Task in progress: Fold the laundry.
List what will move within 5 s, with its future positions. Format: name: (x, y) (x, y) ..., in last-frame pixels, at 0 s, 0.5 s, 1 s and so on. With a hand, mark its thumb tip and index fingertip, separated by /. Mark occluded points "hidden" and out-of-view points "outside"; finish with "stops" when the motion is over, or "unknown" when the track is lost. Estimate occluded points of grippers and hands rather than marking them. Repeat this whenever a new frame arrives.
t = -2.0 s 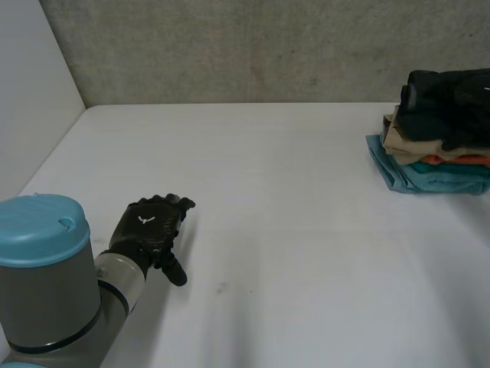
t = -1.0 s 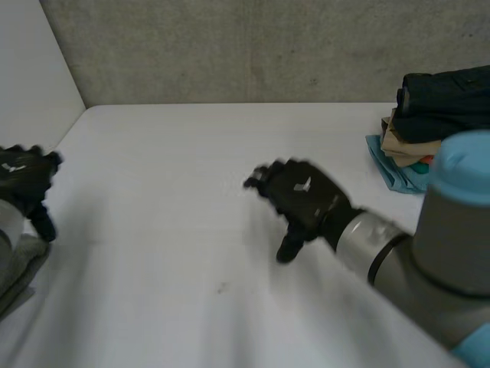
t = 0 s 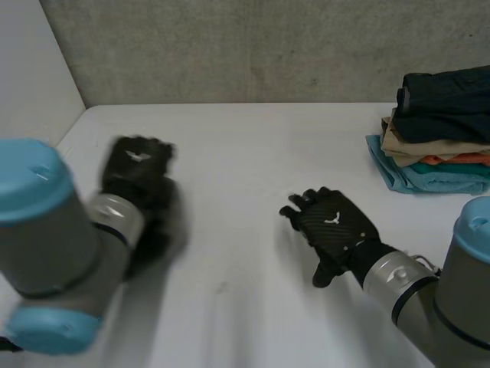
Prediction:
grey towel: (149, 226) (188, 245) (195, 249) (195, 249) (199, 249) (184, 222) (155, 178) (188, 171) (241, 224) (254, 272) (257, 271)
left robot hand: (165, 195)/(171, 150) (157, 225)/(170, 153) (149, 213)/(164, 139) (142, 190)/(158, 121) (148, 216)/(161, 172) (135, 173)/(149, 142) (109, 83)/(127, 59) (108, 103)/(123, 75) (124, 203)/(140, 167) (123, 251)/(143, 211) (127, 257)/(144, 223)
right robot hand: (319, 283)/(283, 212) (312, 260)/(279, 191) (292, 254)/(262, 191) (269, 251)/(241, 195) (281, 253)/(253, 194) (262, 249)/(241, 199) (222, 242)/(214, 209) (279, 192)/(264, 169) (330, 234)/(301, 192) (351, 256)/(313, 201) (355, 240)/(322, 205)

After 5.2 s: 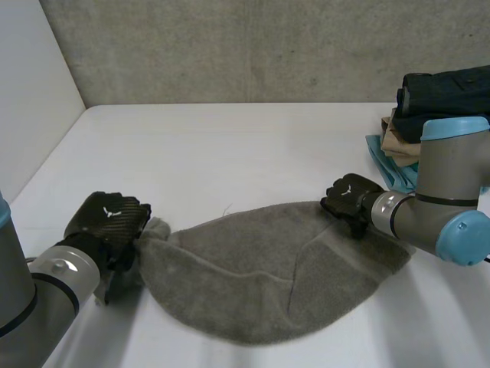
grey towel: (259, 271) (258, 268) (256, 266) (237, 219) (243, 221) (237, 153) (217, 89) (232, 196) (230, 197) (227, 189) (223, 187)
left robot hand: (129, 259)/(144, 228) (120, 253)/(134, 223) (111, 247)/(124, 219) (88, 199)/(98, 169) (88, 191)/(98, 163) (76, 129)/(86, 106) (70, 100)/(78, 79) (107, 216)/(112, 192) (97, 213)/(102, 187) (81, 188)/(85, 161) (63, 161)/(67, 134)
right robot hand: (357, 234)/(325, 207) (363, 237)/(336, 213) (370, 240)/(346, 219) (398, 184)/(376, 160) (416, 175)/(392, 149) (411, 124)/(392, 98) (380, 107)/(367, 83) (363, 226)/(344, 190) (357, 221)/(344, 180) (348, 188)/(337, 157) (364, 153)/(350, 123)

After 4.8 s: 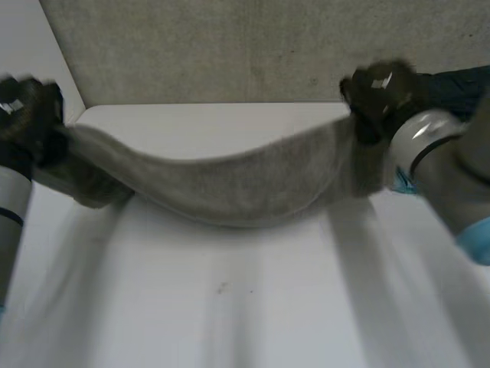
grey towel: (222, 176) (223, 202) (225, 228) (226, 249) (226, 247) (230, 168) (235, 70) (242, 36) (229, 177) (232, 225) (237, 210)
left robot hand: (58, 153)/(61, 125) (70, 173)/(76, 147) (81, 193)/(91, 169) (90, 209)/(103, 186) (90, 210)/(103, 187) outside outside outside (88, 257)/(103, 234) (84, 217)/(96, 199) (122, 167)/(131, 148)
right robot hand: (365, 140)/(351, 107) (363, 173)/(348, 146) (360, 206)/(345, 185) (358, 232)/(341, 212) (359, 228)/(333, 193) outside outside outside (366, 251)/(338, 228) (375, 231)/(348, 210) (340, 179)/(323, 156)

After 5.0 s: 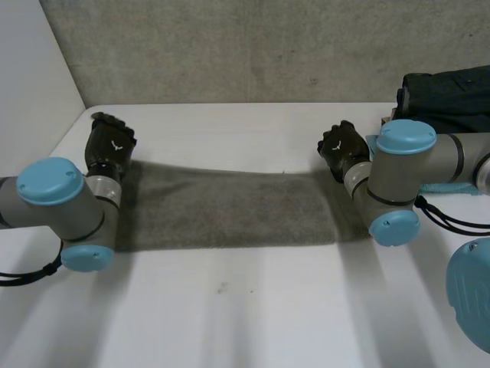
grey towel: (237, 209) (236, 210) (260, 217) (304, 231) (276, 230) (296, 228) (315, 226) (311, 223) (309, 228) (313, 229) (313, 230)
left robot hand: (124, 165)/(133, 146) (115, 218)/(127, 161) (113, 227)/(124, 162) (124, 233)/(136, 165) (175, 251)/(187, 190) (171, 232)/(180, 191) (167, 212)/(173, 192) (149, 222)/(155, 203) (156, 256)/(165, 219) (179, 251)/(191, 201) (181, 241)/(192, 197)
right robot hand: (338, 177)/(322, 153) (361, 241)/(339, 198) (399, 227)/(383, 206) (421, 218)/(398, 192) (328, 222)/(306, 190) (394, 220)/(372, 188) (460, 218)/(437, 186) (476, 220)/(456, 189) (480, 223)/(458, 190) (482, 225)/(460, 191) (483, 227)/(460, 192)

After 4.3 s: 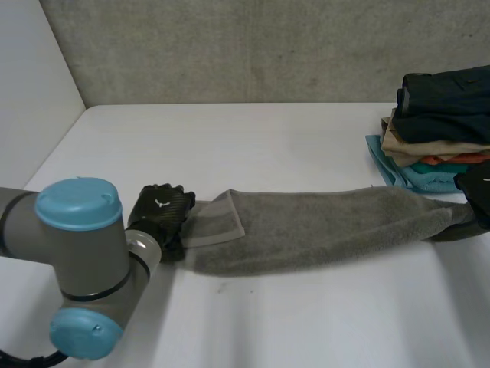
grey towel: (312, 229) (313, 230) (313, 230) (316, 230) (325, 232) (317, 235) (252, 238) (253, 242) (267, 246) (262, 253) (258, 260)
left robot hand: (178, 255)/(191, 203) (180, 245)/(191, 199) (182, 236)/(192, 195) (180, 228)/(189, 191) (161, 232)/(167, 187) (144, 234)/(148, 182) (151, 234)/(156, 179) (197, 249)/(209, 191) (189, 258)/(199, 201) (202, 270)/(210, 212) (215, 283)/(221, 222)
right robot hand: (482, 225)/(460, 190) (483, 226)/(460, 191) (483, 227)/(460, 192) (484, 227)/(462, 191) (486, 218)/(474, 181) (431, 209)/(422, 180) (229, 219)/(200, 212) (340, 284)/(309, 226) (366, 267)/(341, 228) (338, 275)/(313, 228) (310, 283)/(285, 228)

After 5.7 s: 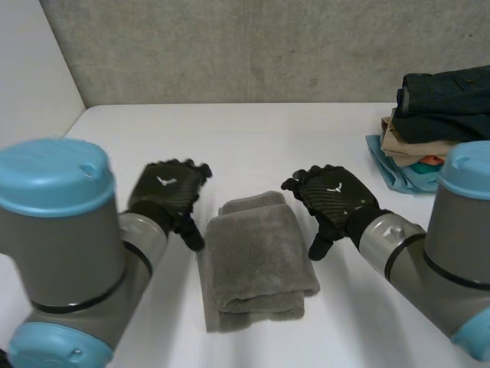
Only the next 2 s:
grey towel: (256, 263) (256, 263) (276, 206) (296, 149) (308, 115)
left robot hand: (198, 246)/(208, 173) (175, 260)/(185, 189) (171, 260)/(181, 190) (168, 261)/(176, 191) (165, 261)/(173, 192)
right robot hand: (315, 256)/(284, 186) (289, 311)/(260, 240) (300, 235)/(275, 177) (311, 160)/(290, 114) (318, 115)/(299, 77)

